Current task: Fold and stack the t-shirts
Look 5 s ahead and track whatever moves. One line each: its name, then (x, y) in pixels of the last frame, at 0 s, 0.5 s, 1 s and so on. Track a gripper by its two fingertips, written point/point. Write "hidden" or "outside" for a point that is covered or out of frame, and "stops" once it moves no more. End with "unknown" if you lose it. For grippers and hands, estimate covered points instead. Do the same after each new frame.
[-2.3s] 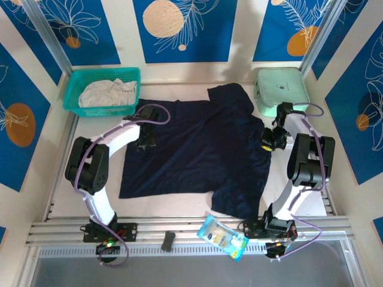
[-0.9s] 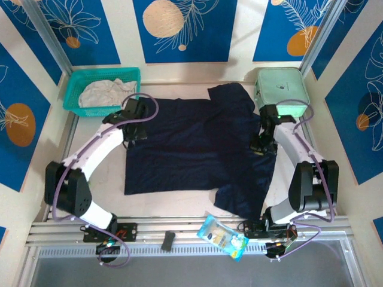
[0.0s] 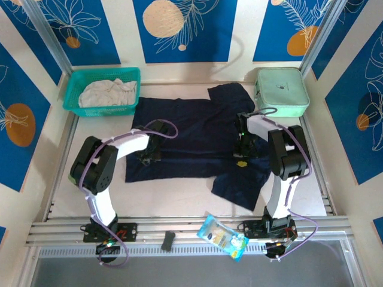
navy t-shirt: (207, 143) (206, 135) (205, 133) (205, 133) (205, 135) (205, 143) (205, 151) (206, 153) stops
robot's left gripper: (144, 159)/(150, 159) (142, 147)/(146, 147) (142, 122)/(151, 122) (147, 111)/(154, 112) (147, 116)/(152, 116) (145, 132)/(149, 132) (146, 140)/(151, 140) (140, 139)/(147, 139) (133, 120)/(140, 120) (136, 120)/(142, 121) (126, 117)/(133, 117)
robot's right gripper: (243, 165)/(243, 165) (241, 147)/(241, 147) (239, 116)/(239, 116) (237, 107)/(237, 107) (241, 109)/(241, 109) (246, 125)/(246, 125) (249, 134)/(249, 134) (248, 133)/(249, 133) (245, 129)/(248, 129) (231, 136)/(234, 136) (177, 140)/(178, 139)

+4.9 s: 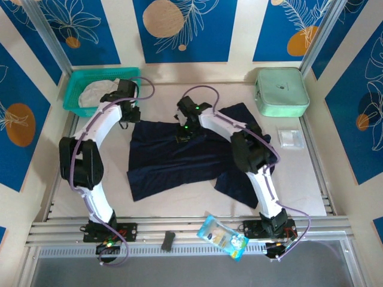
robot's left gripper: (127, 118)/(134, 118) (129, 126)/(136, 126) (138, 121)/(144, 121) (145, 121)/(152, 121) (147, 122)/(153, 123) (152, 123)/(152, 123) (147, 120)/(147, 120) (142, 124)/(142, 124) (140, 128)/(140, 128) stops
robot's right gripper: (181, 140)/(183, 140) (177, 143)/(177, 142) (183, 152)/(183, 152) (183, 152)/(183, 152) (183, 152)/(183, 152) (184, 152)/(185, 152) (217, 125)/(222, 125) (235, 110)/(239, 110) (234, 124)/(236, 124) (231, 115)/(236, 115) (228, 113)/(235, 111)

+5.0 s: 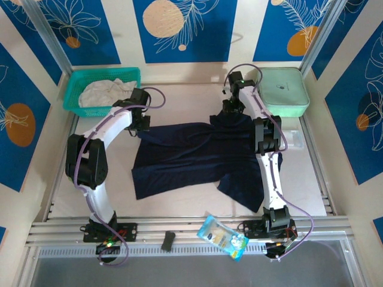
navy t-shirt: (211, 157) (211, 157) (211, 157) (211, 157) (211, 157) (211, 157) (211, 156) (201, 141) (195, 135) (203, 155) (191, 149)
robot's left gripper: (139, 127)/(140, 127) (139, 127)/(140, 127) (140, 128)/(141, 128) (140, 128)/(141, 128) (140, 128)/(141, 128) (140, 128)/(141, 128) (141, 127)/(141, 127) (130, 89)/(130, 89) (83, 83)/(84, 83) (13, 100)/(14, 100) (34, 73)/(35, 73)
robot's right gripper: (229, 113)/(235, 111) (225, 105)/(233, 102) (223, 108)/(229, 106) (224, 106)/(231, 104) (224, 109)/(231, 106) (222, 110)/(228, 107) (224, 109)/(224, 109) (251, 75)/(251, 75) (315, 77)/(315, 77) (372, 93)/(372, 93) (330, 40)/(330, 40)

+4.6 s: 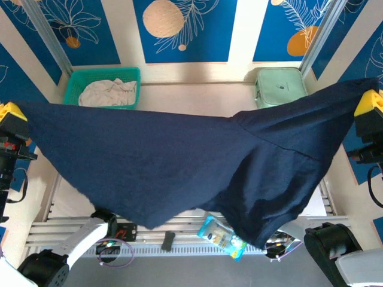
navy t-shirt: (200, 160) (189, 146) (194, 142) (196, 136) (196, 139) (196, 146) (196, 152) (195, 153) stops
robot's left gripper: (13, 100)/(14, 100) (50, 66)/(51, 66) (123, 87)/(123, 87) (134, 75)/(134, 76) (135, 86)/(135, 86) (131, 93)/(131, 93) (131, 107)/(131, 107) (126, 118)/(133, 119) (116, 121)/(124, 121) (112, 130)/(120, 129) (115, 140)/(122, 138)
robot's right gripper: (370, 88)/(370, 88) (306, 33)/(306, 33) (264, 59)/(264, 59) (250, 64)/(250, 64) (249, 81)/(249, 81) (250, 101)/(251, 101) (249, 120)/(249, 120) (245, 140)/(245, 140) (242, 153)/(243, 153) (233, 139)/(246, 140) (228, 124)/(237, 125)

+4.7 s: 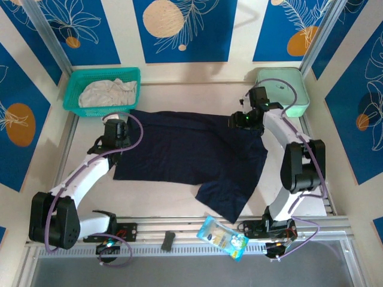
navy t-shirt: (195, 155) (195, 155) (195, 155) (195, 155) (195, 155) (195, 155) (195, 155) (195, 155) (195, 155) (201, 155) (206, 154)
robot's left gripper: (113, 135)/(121, 134) (116, 140)/(122, 139) (118, 141)/(124, 139) (119, 141)/(124, 140) (119, 141)/(124, 140) (120, 141)/(125, 140) (121, 143)/(126, 142) (116, 148)/(122, 146) (114, 151)/(120, 149) (111, 158)/(118, 155) (121, 179)/(126, 176)
robot's right gripper: (232, 125)/(243, 126) (227, 126)/(235, 126) (227, 127)/(233, 128) (227, 125)/(230, 126) (228, 127)/(228, 127) (214, 131)/(214, 131) (207, 140)/(211, 140) (230, 143)/(234, 143) (253, 163)/(254, 163) (264, 157)/(265, 157) (262, 152)/(265, 153)

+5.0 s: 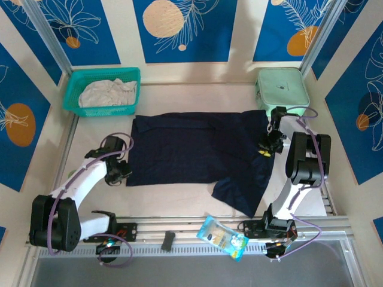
robot's left gripper: (121, 178)/(126, 175) (123, 185)/(129, 182) (125, 187)/(131, 184) (129, 184)/(129, 184) (134, 170)/(135, 170) (131, 155)/(131, 155) (128, 152)/(129, 152) (126, 142)/(126, 142) stops
robot's right gripper: (263, 153)/(265, 154) (259, 141)/(265, 143) (258, 141)/(264, 143) (246, 126)/(256, 125) (239, 163)/(245, 148) (251, 209)/(247, 197) (253, 218)/(247, 208) (254, 218)/(248, 209) (250, 216)/(244, 207) (249, 221)/(243, 213) (248, 220)/(245, 214)

